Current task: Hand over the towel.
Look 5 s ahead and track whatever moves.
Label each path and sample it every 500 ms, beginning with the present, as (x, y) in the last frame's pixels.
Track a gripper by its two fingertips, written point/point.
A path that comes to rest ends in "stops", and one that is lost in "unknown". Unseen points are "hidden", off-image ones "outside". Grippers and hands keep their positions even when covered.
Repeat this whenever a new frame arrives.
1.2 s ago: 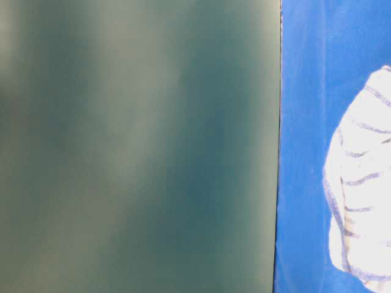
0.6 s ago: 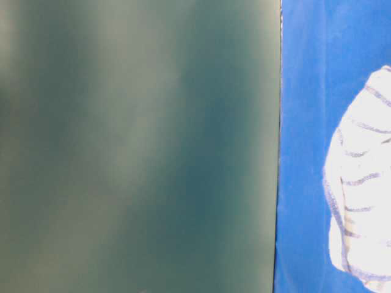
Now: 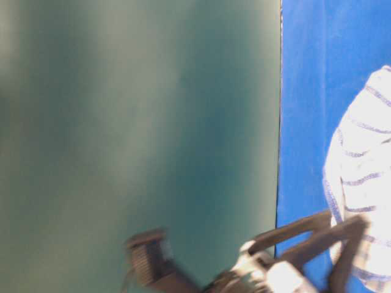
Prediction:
white towel with blue stripes: (363, 183) (365, 186) (320, 174) (183, 145) (110, 133) (110, 140) (117, 182) (120, 211) (120, 212) (115, 211) (105, 192)
left gripper: (368, 220)/(342, 212) (390, 222)/(369, 221) (303, 199)/(292, 199) (143, 170)/(135, 170) (73, 162)/(65, 162) (71, 163)/(64, 163) (59, 177)/(52, 176) (47, 185)/(40, 184) (45, 183)/(39, 182) (42, 189)/(31, 191) (32, 228)/(21, 231)
right gripper: outside outside outside outside outside (104, 83)/(112, 79) (112, 155)/(121, 143) (121, 213)/(128, 198) (128, 217)/(131, 208) (132, 215)/(135, 208) (127, 193)/(129, 186)

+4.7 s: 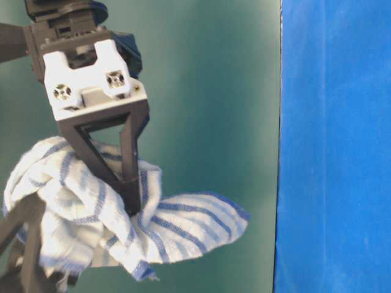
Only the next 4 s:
white towel with blue stripes: (111, 211) (101, 178) (199, 186) (297, 194) (354, 198) (347, 196) (349, 189) (356, 171) (356, 171)
left gripper: (40, 194)/(26, 199) (26, 251)/(17, 253) (28, 250)/(13, 259) (31, 248)/(9, 265) (33, 247)/(6, 268) (32, 248)/(5, 269) (32, 248)/(5, 269) (33, 247)/(6, 267) outside
right gripper: (133, 214)/(136, 207) (122, 178)/(125, 172) (226, 168)/(228, 164) (330, 158)/(331, 157) (390, 153)/(390, 153) (344, 147)/(338, 147) (212, 130)/(205, 137) (56, 82)/(74, 93) (31, 13)/(44, 27)

